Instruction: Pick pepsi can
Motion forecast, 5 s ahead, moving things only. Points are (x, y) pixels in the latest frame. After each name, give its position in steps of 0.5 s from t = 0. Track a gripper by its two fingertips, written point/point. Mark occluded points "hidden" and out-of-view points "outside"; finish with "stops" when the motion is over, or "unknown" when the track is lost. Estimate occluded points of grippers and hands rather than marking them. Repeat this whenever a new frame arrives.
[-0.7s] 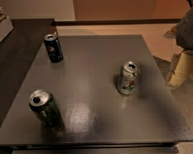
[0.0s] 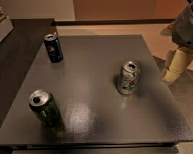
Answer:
robot gripper: (165, 82)/(162, 33) (152, 68)/(152, 24) (134, 57)/(137, 17) (113, 51)/(119, 13) (93, 54)/(104, 18) (77, 58)/(91, 24) (66, 59)/(80, 28) (58, 58)/(72, 30) (52, 58)/(66, 31) (48, 57)/(61, 34) (48, 53)/(57, 38)

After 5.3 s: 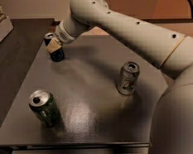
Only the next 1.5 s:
blue Pepsi can: (54, 47) (59, 43) (65, 38) (70, 35)
robot gripper: (48, 51)/(54, 41) (53, 47)/(59, 37) (60, 43)/(66, 32) (65, 41)/(71, 29)

